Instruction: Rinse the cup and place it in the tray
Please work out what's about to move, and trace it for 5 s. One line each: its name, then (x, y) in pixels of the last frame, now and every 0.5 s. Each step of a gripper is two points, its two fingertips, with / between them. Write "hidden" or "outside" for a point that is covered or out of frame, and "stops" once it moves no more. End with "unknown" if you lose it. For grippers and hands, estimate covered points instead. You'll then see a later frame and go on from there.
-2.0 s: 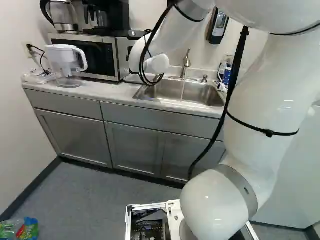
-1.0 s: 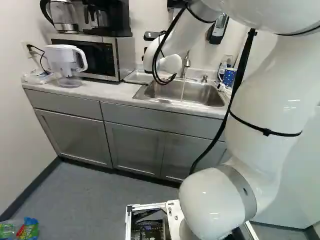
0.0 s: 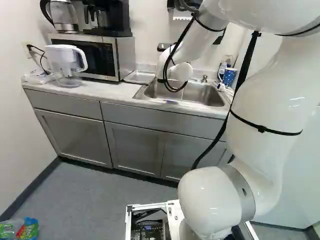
dark cup: (162, 71) (163, 76) (166, 81) (171, 82) (179, 84) (185, 86) stops
robot gripper: (157, 67)/(169, 67) (158, 72)/(170, 73) (161, 77)/(172, 77) (166, 78)/(178, 79) (174, 80)/(185, 81) (179, 82)/(191, 82) stops

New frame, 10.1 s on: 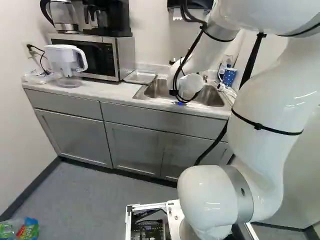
dark cup: (174, 84) (168, 79) (165, 74) (164, 71) (163, 67) (163, 64) (163, 63) (162, 62) (162, 62) stops
robot gripper: (170, 80)/(181, 80) (163, 75)/(174, 76) (160, 70)/(171, 71) (159, 67)/(170, 67) (158, 63)/(170, 64) (158, 60)/(170, 61) (159, 58)/(170, 61) (159, 56)/(170, 62) (161, 55)/(169, 64) (162, 54)/(168, 64) (163, 54)/(167, 64)

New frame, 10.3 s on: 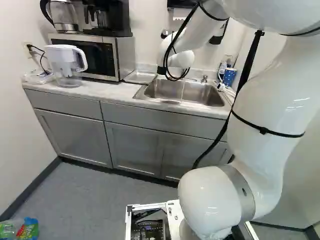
dark cup: (162, 63) (162, 63) (158, 61) (154, 60) (150, 59) (149, 64) (147, 67) stops
robot gripper: (158, 58)/(170, 60) (158, 58)/(170, 60) (154, 57)/(165, 58) (149, 56)/(159, 57) (145, 56)/(155, 56) (143, 60)/(154, 61) (142, 63)/(152, 64) (139, 65)/(153, 66) (139, 63)/(154, 64) (138, 58)/(154, 59) (138, 53)/(154, 54)

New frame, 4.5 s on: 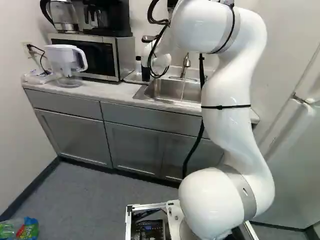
robot gripper: (138, 58)/(154, 59) (138, 53)/(154, 54) (138, 49)/(154, 49) (145, 43)/(161, 44) (152, 42)/(168, 43) (159, 42)/(175, 43) (165, 38)/(181, 40) (169, 36)/(185, 37) (171, 35)/(187, 37) stops

